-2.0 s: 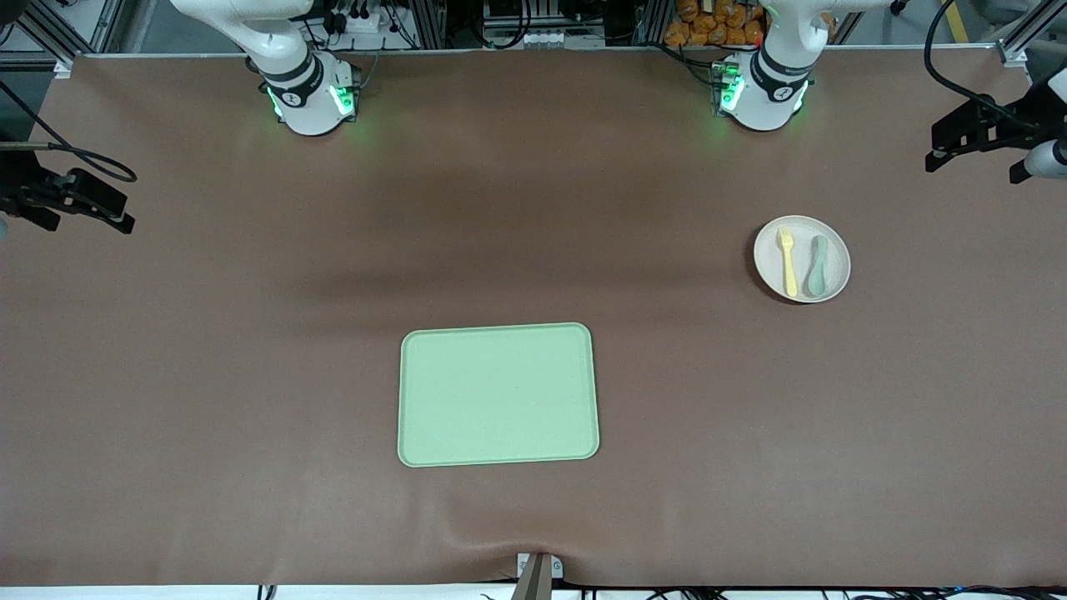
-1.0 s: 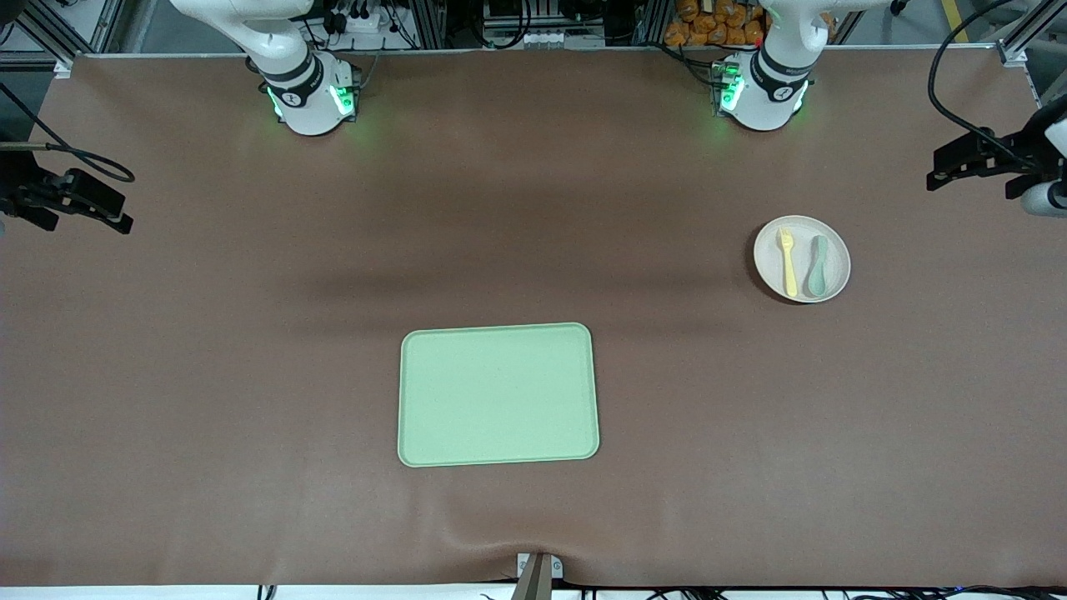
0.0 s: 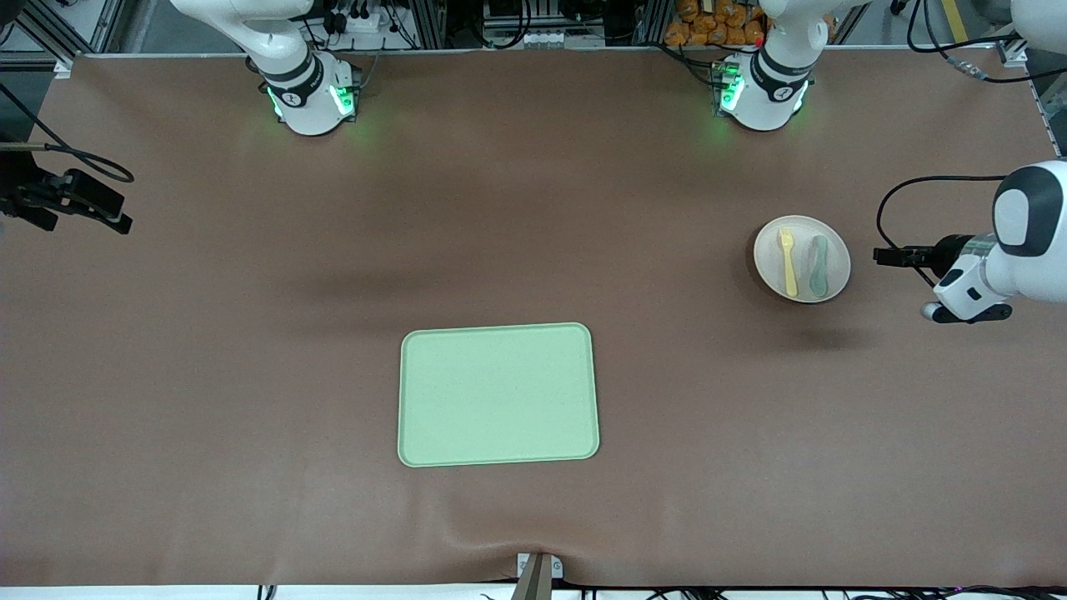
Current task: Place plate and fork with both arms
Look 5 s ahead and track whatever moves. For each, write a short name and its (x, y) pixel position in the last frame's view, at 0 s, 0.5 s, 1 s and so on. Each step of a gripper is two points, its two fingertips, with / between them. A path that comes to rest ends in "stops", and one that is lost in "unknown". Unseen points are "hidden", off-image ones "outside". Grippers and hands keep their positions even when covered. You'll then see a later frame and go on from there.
round beige plate: (802, 258) (802, 258) (802, 258) (802, 258) (802, 258) (802, 258) (802, 258) (804, 262) (813, 298) (725, 333) (630, 368)
yellow fork: (789, 263) (789, 263) (789, 263) (789, 263) (789, 263) (789, 263) (789, 263) (790, 267) (800, 301) (712, 337) (618, 373)
grey-green spoon: (817, 267) (817, 267) (817, 267) (817, 267) (817, 267) (817, 267) (817, 267) (820, 270) (836, 303) (748, 337) (653, 371)
robot's left gripper: (877, 254)/(923, 252) (851, 276)/(892, 275) (830, 272)/(869, 273) (826, 269)/(865, 269) (827, 267)/(865, 268) (829, 265)/(858, 267) (830, 265)/(853, 266) (842, 268)/(847, 268) (863, 296)/(865, 296) (816, 332)/(819, 333) (677, 376)/(679, 376)

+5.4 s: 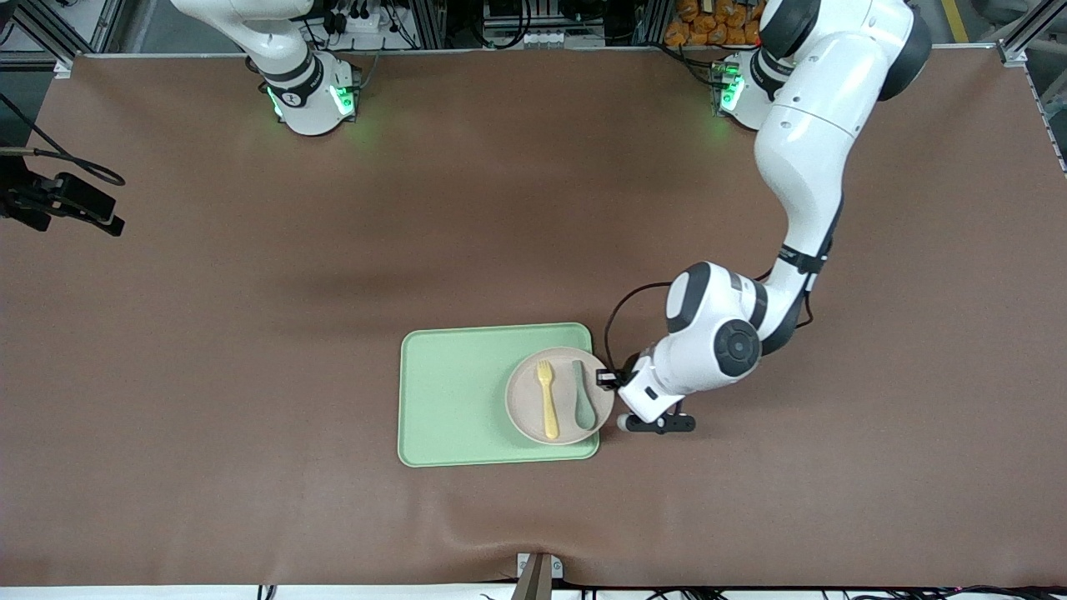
round beige plate: (558, 395) (533, 382) (525, 388) stops
yellow fork: (547, 400) (521, 385) (515, 389) (512, 394) stops
grey-green spoon: (582, 397) (554, 384) (546, 388) (538, 380) stops
robot's left gripper: (605, 386)/(608, 386) (577, 373)/(579, 373) (563, 380)/(572, 380) (550, 395)/(587, 395) (600, 417)/(644, 413) (735, 395)/(785, 385) (828, 328)/(889, 317) (907, 270)/(975, 261) (909, 222)/(982, 218) (908, 190)/(984, 189) (941, 158)/(1022, 162)
robot's right gripper: (51, 224)/(120, 228) (69, 248)/(137, 251) (101, 268)/(165, 269) (142, 289)/(200, 287) (231, 321)/(288, 310) (383, 377)/(435, 353) (450, 412)/(493, 390) (477, 398)/(509, 379) (491, 398)/(517, 381) (489, 396)/(513, 381) (492, 387)/(510, 375)

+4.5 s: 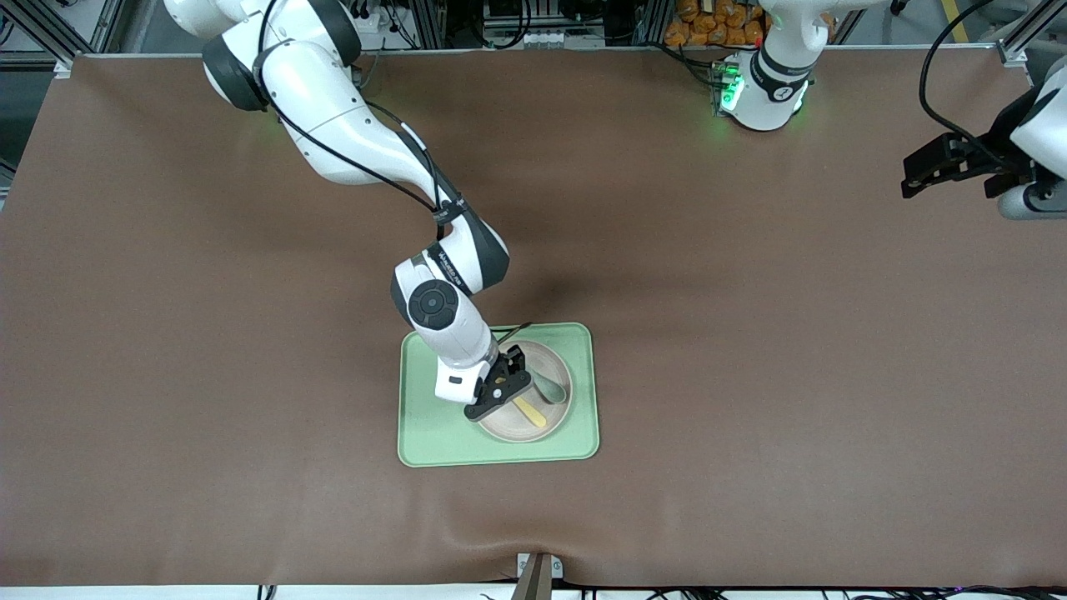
yellow fork: (515, 398) (515, 398) (513, 400) (499, 408) (457, 409) (440, 406) stops
robot's left gripper: (907, 192)/(983, 191) (941, 159)/(1021, 163) (925, 153)/(1004, 160) (921, 151)/(999, 156) (927, 149)/(1007, 155) (933, 143)/(1014, 152) (920, 164)/(998, 173) (907, 202)/(980, 211) (908, 206)/(982, 214) stops
robot's right gripper: (489, 396)/(513, 381) (492, 387)/(510, 375) (492, 381)/(503, 373) (484, 387)/(496, 380) (429, 389)/(442, 384) (422, 381)/(435, 379) (415, 382)/(443, 378) (398, 395)/(446, 394) (285, 402)/(339, 407) (193, 356)/(251, 360) (64, 262)/(137, 261)

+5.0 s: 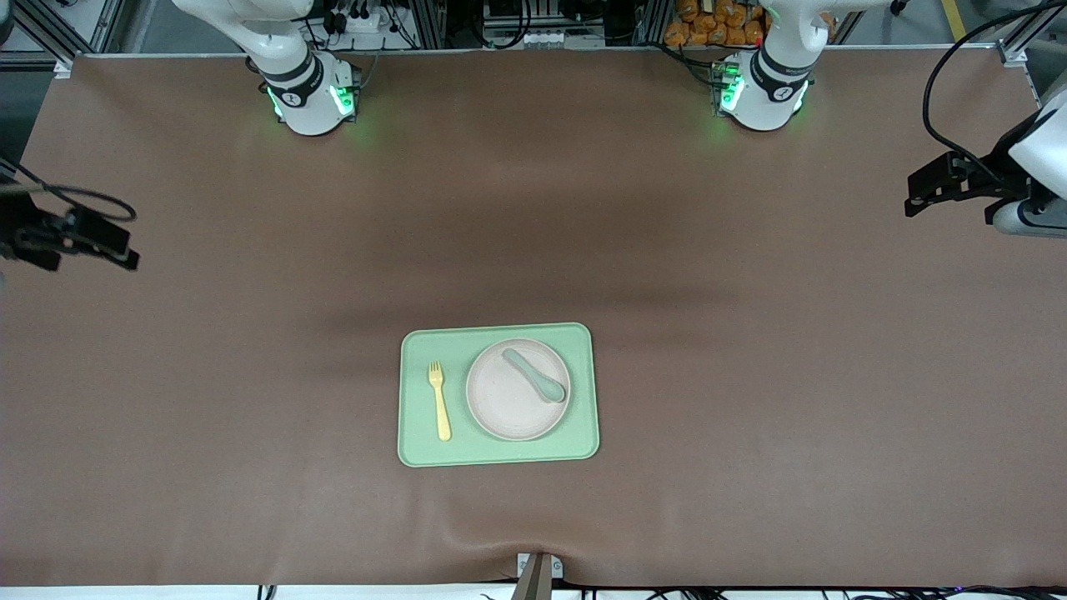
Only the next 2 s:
robot's right gripper: (63, 261)/(136, 260) (96, 214)/(167, 212) (47, 219)/(122, 220) (33, 225)/(107, 228) (37, 223)/(112, 226)

